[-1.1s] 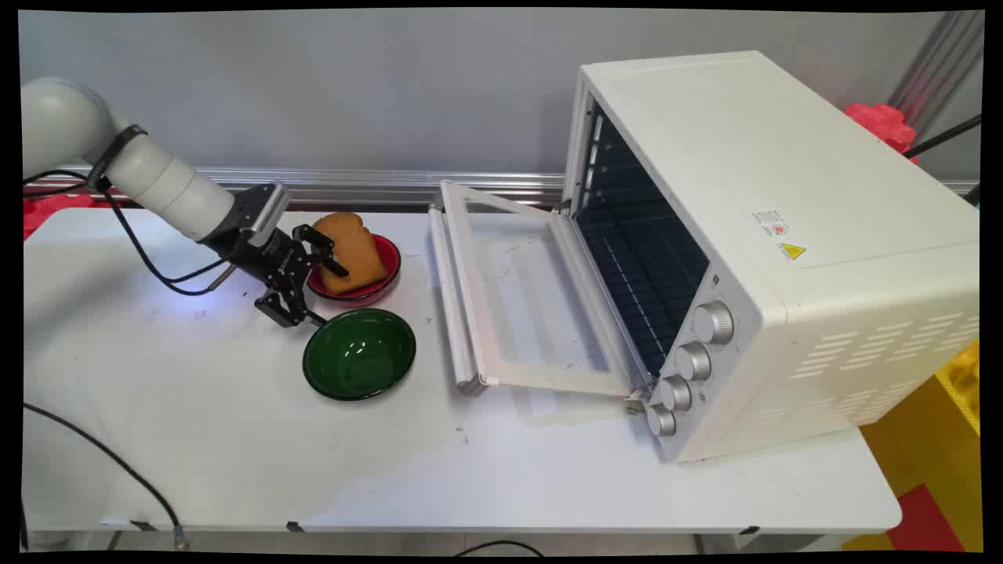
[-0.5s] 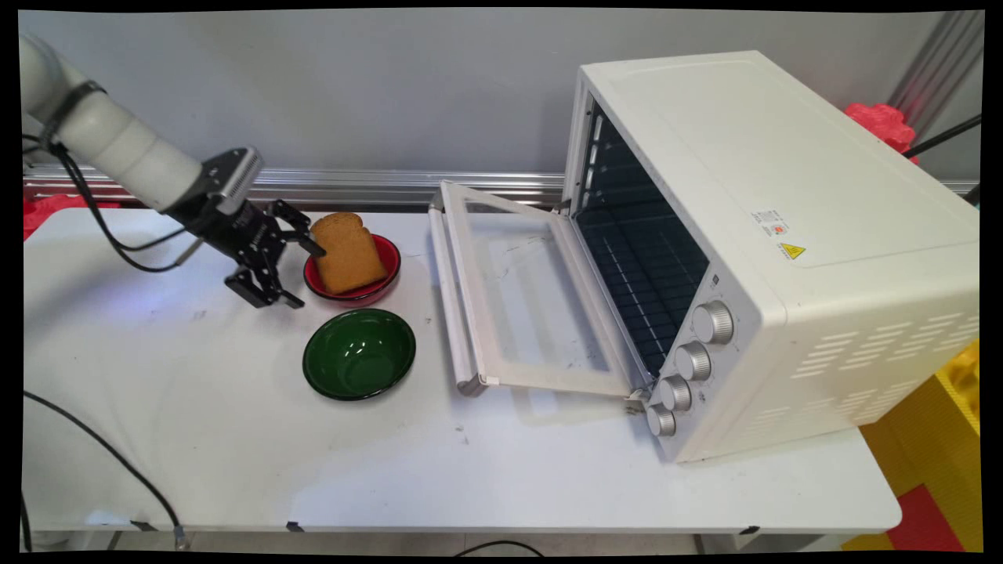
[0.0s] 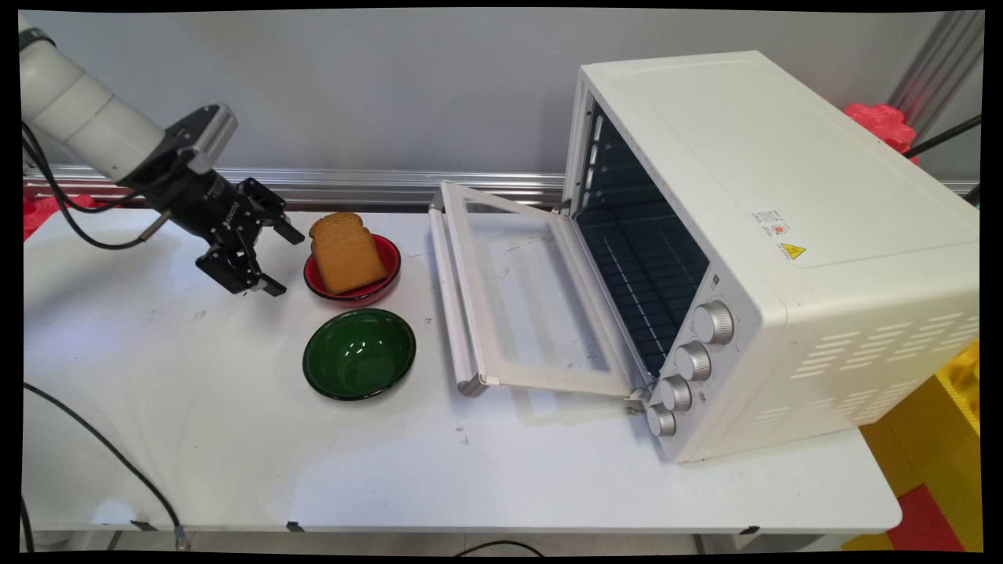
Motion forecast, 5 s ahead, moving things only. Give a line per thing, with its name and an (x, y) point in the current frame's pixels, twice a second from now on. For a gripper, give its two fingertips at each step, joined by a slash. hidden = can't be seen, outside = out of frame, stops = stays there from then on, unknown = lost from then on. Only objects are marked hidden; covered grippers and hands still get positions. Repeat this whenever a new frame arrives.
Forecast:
black robot gripper: (301, 240)/(282, 293) (312, 238)/(305, 288) (334, 243)/(335, 281) (347, 264)/(344, 273) (362, 270)/(359, 276) (390, 283)/(386, 290) (415, 296)/(412, 302) (428, 296)/(425, 302) (440, 296)/(437, 302) (450, 296)/(447, 302) (451, 295)/(448, 301)

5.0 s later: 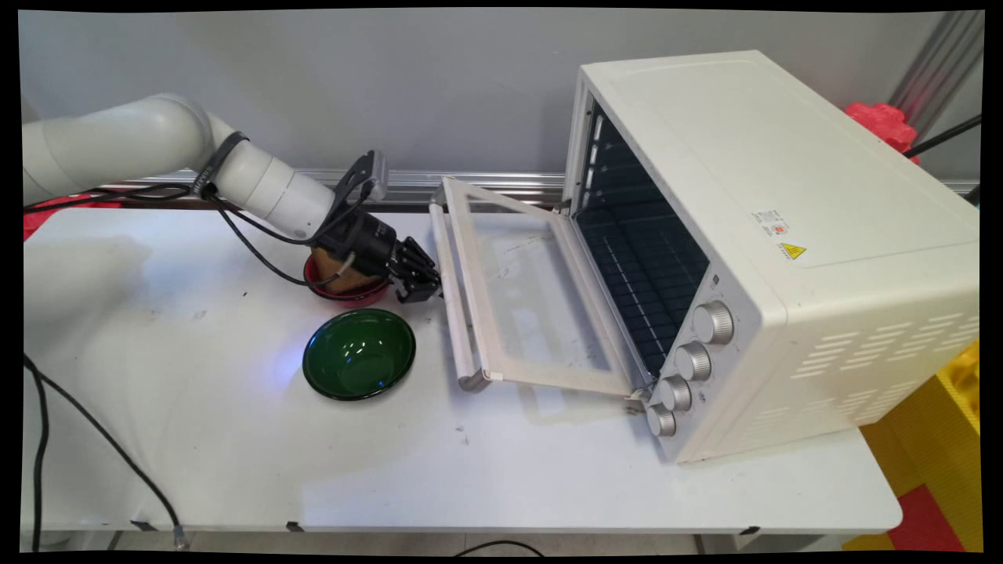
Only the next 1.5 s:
white oven door with glass window: (527, 290) (531, 282) (539, 273) (550, 263)
black robot gripper: (451, 295)/(448, 301) (458, 284)/(455, 290) (469, 269)/(465, 276) (482, 247)/(478, 253)

